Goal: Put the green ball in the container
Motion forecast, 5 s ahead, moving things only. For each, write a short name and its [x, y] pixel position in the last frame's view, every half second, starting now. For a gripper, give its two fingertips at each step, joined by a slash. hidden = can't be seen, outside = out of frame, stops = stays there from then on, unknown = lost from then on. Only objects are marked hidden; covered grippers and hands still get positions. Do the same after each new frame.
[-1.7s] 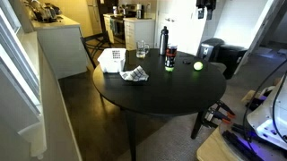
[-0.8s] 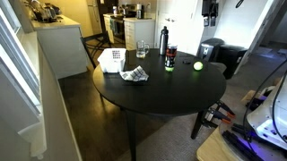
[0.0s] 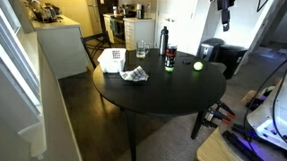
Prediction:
gripper: [228, 30]/[226, 31] [230, 35]/[229, 36] [230, 35]/[228, 37] [229, 36]/[227, 38] [222, 47]/[220, 50] [216, 55]/[215, 59] [206, 60]/[205, 64] [202, 64]/[202, 68] [202, 65]/[202, 69] [199, 65]/[200, 69] [199, 66]/[199, 69]

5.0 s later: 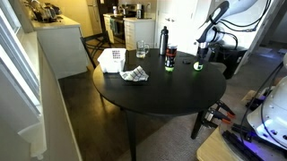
green tennis ball: [198, 66] [195, 63] [193, 56] [191, 49] [188, 42] [185, 38] [183, 38] [181, 38] [181, 40] [180, 40] [178, 39]
gripper: [199, 66]/[199, 69] [196, 63]/[196, 66] [192, 58]/[193, 61] [188, 51]/[189, 55] [185, 42]/[187, 46] [183, 38]/[185, 43] [179, 37]/[181, 43] [178, 38]/[180, 44] [177, 40]/[179, 46] [177, 40]/[179, 46] [175, 37]/[177, 43]

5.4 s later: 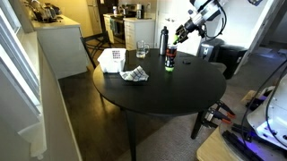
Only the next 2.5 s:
green tennis ball: [175, 39] [174, 41] [173, 45] [172, 49] stops

